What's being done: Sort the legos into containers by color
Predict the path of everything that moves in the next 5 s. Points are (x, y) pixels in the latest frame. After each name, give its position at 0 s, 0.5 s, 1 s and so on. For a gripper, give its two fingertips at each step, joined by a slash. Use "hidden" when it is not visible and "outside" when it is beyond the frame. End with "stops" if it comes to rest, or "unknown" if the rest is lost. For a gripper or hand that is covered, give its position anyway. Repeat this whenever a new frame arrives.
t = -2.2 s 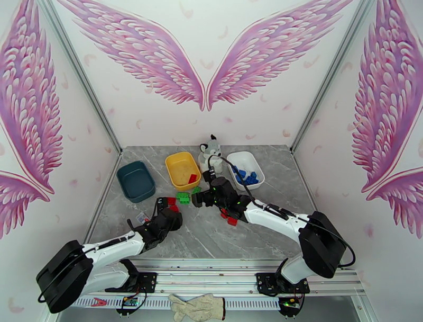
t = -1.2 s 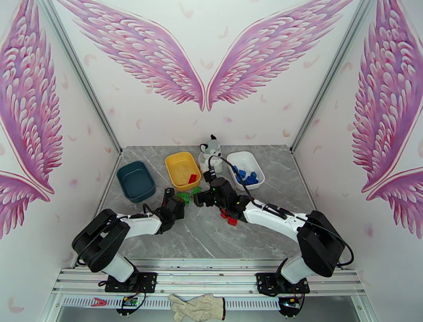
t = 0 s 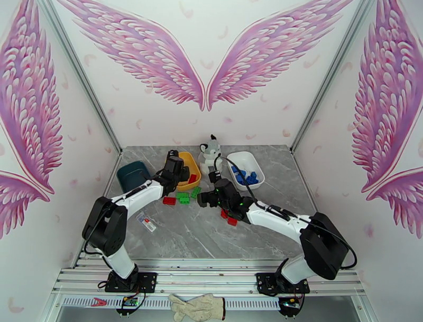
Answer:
long red lego brick: (225, 211) (225, 211) (225, 211) hidden hidden hidden hidden hidden hidden (186, 181) (186, 181)
left gripper: (176, 174)/(184, 176) (180, 184)/(192, 186) (197, 203)/(210, 207) (215, 208)/(226, 212) (220, 209)/(227, 212) (206, 198)/(213, 200) (189, 184)/(195, 186) (180, 177)/(188, 180) (188, 188)/(200, 191) (213, 212)/(224, 217) (227, 220)/(237, 226)
right gripper: (201, 201)/(213, 199) (208, 197)/(219, 195) (219, 193)/(230, 194) (224, 192)/(235, 194) (225, 191)/(236, 193) (220, 193)/(232, 194) (214, 195)/(226, 195) (212, 196)/(224, 196) (216, 194)/(228, 195) (227, 188)/(238, 191) (231, 188)/(241, 192)

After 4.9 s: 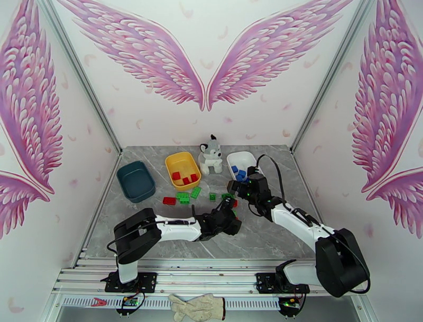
left gripper: (226, 221)/(237, 227) (229, 219)/(237, 223) (228, 220)/(236, 224) (199, 201)/(207, 204) (182, 179)/(190, 181) (173, 186)/(183, 188) (165, 201)/(177, 203) (166, 205)/(178, 208) (165, 201)/(176, 203) (168, 198)/(176, 201) (169, 195)/(176, 197)
right gripper: (230, 188)/(241, 191) (233, 188)/(244, 193) (233, 189)/(243, 193) (221, 193)/(232, 195) (210, 196)/(221, 195) (205, 198)/(216, 196) (201, 200)/(213, 198) stops

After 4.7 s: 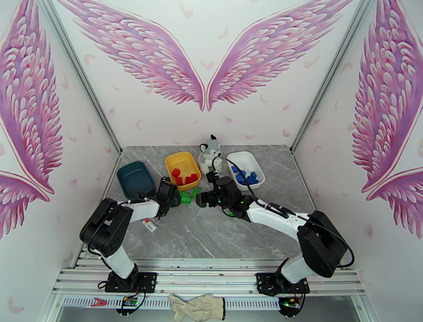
left gripper: (169, 197)/(176, 199) (169, 193)/(176, 195) (178, 173)/(186, 175) (182, 177)/(194, 180) (189, 199)/(201, 201) (190, 200)/(202, 202) (187, 202)/(200, 204) (172, 201)/(184, 200) (163, 207)/(175, 205) (170, 205)/(182, 205) (177, 204)/(189, 205)
right gripper: (200, 201)/(212, 199) (201, 200)/(213, 198) (209, 196)/(221, 195) (219, 197)/(230, 197) (223, 203)/(235, 203) (225, 205)/(237, 204) (229, 204)/(236, 203) (218, 200)/(226, 199) (192, 186)/(200, 184) (198, 189)/(207, 187) (203, 192)/(213, 190)

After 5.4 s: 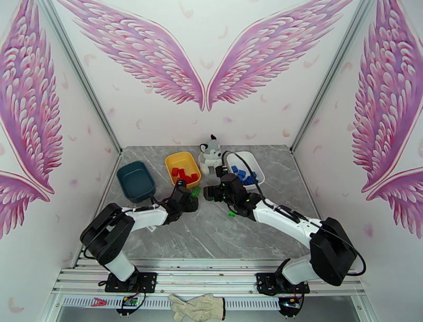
left gripper: (182, 202)/(194, 205) (183, 200)/(191, 202) (177, 199)/(183, 201) (153, 189)/(159, 189) (145, 187)/(152, 186) (159, 191)/(171, 189) (200, 210)/(211, 214) (226, 213)/(236, 219) (228, 213)/(236, 217) (229, 212)/(235, 215) (189, 200)/(195, 202)
right gripper: (207, 194)/(219, 193) (207, 194)/(219, 193) (207, 195)/(219, 193) (203, 198)/(215, 196) (202, 198)/(214, 196) (207, 194)/(219, 194) (225, 186)/(236, 189) (237, 184)/(247, 189) (237, 184)/(248, 189) (238, 184)/(249, 189) (219, 187)/(230, 189)

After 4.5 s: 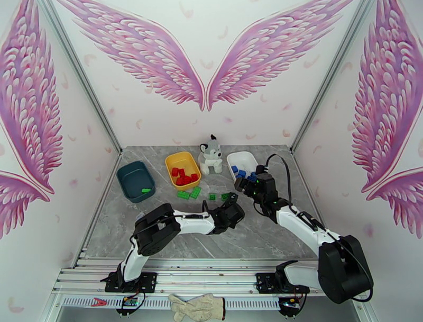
left gripper: (229, 212)/(235, 215) (189, 200)/(195, 202) (150, 191)/(157, 191) (144, 188)/(154, 186) (173, 195)/(185, 196) (202, 202)/(212, 206) (210, 199)/(219, 203) (206, 196)/(213, 199) (199, 194)/(205, 197) (191, 192)/(197, 194) (167, 188)/(174, 189)
right gripper: (238, 184)/(249, 189) (219, 187)/(230, 189) (200, 195)/(212, 193) (201, 196)/(213, 194) (213, 192)/(224, 192) (224, 188)/(235, 190) (226, 187)/(237, 189) (225, 187)/(236, 189) (222, 188)/(233, 190) (219, 189)/(230, 190) (210, 192)/(221, 192)

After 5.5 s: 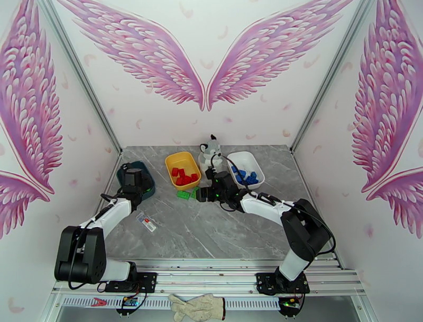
large green lego brick: hidden hidden (227, 197) (227, 197) (227, 195) (221, 195) hidden hidden hidden hidden (140, 184)
left gripper: (139, 184)/(147, 184) (167, 190)/(178, 191) (199, 194)/(206, 201) (219, 195)/(222, 205) (226, 192)/(224, 201) (221, 193)/(218, 202) (190, 190)/(191, 196) (153, 186)/(158, 189) (138, 184)/(147, 185) (154, 185)/(166, 185) (181, 191)/(192, 194)
right gripper: (200, 195)/(212, 193) (211, 191)/(222, 192) (226, 187)/(237, 190) (234, 185)/(244, 190) (237, 184)/(247, 189) (237, 185)/(247, 190) (221, 189)/(232, 192) (201, 195)/(213, 194) (193, 198)/(205, 195) (201, 195)/(213, 194) (213, 189)/(225, 189)

